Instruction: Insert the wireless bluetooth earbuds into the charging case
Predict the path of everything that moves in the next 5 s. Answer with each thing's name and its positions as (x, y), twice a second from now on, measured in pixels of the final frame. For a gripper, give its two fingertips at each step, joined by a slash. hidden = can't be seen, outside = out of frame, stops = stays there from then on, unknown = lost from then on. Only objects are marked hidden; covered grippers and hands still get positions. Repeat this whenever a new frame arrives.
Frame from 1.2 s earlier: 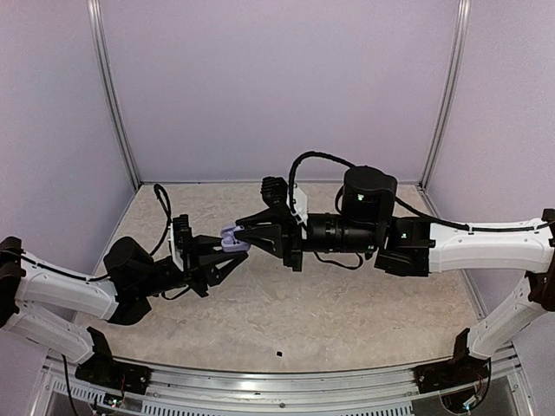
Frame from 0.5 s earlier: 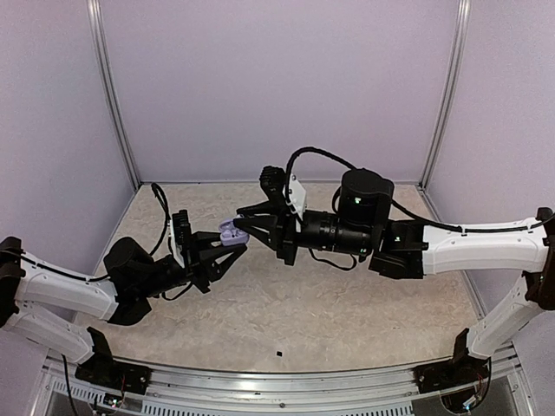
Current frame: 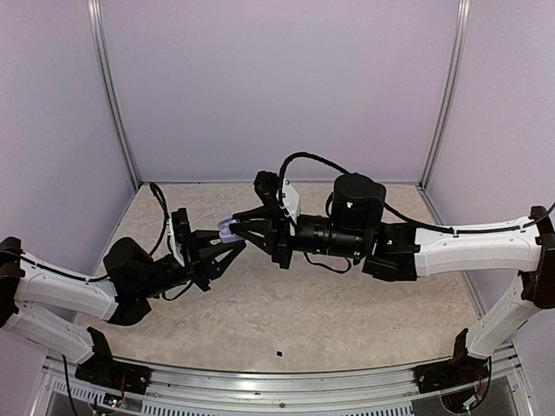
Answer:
robot's right gripper: (231, 227)/(234, 221) (231, 227)/(234, 222) (232, 232)/(235, 223) (234, 237)/(242, 218) (242, 231)/(253, 205) (242, 237)/(255, 211) (244, 231)/(259, 207) (247, 230)/(262, 206) (240, 241)/(256, 210) (239, 237)/(256, 208) (241, 235)/(257, 207)

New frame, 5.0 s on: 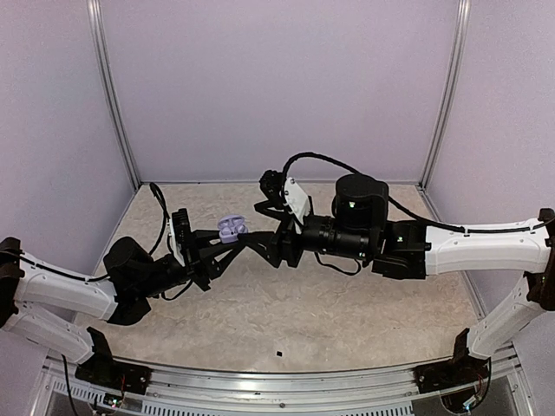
lavender charging case: (232, 229) (232, 230) (234, 233) (236, 240) (240, 245) (242, 247) (243, 248) (233, 220) (243, 218) (250, 239) (251, 243)
robot's left gripper: (239, 234)/(243, 243) (240, 235)/(243, 244) (241, 238)/(244, 247) (243, 244)/(245, 253) (248, 248)/(249, 258) (250, 250)/(251, 259) (250, 252)/(251, 259) (234, 225)/(238, 228) (246, 229)/(251, 228) (251, 246)/(256, 244) (235, 246)/(260, 238)
robot's right gripper: (240, 235)/(257, 207) (243, 234)/(260, 207) (253, 224)/(269, 200) (253, 249)/(259, 218) (247, 257)/(248, 232) (249, 253)/(249, 240) (251, 252)/(251, 243) (274, 246)/(285, 214) (286, 236)/(301, 204) (288, 236)/(304, 204) (291, 236)/(308, 203)

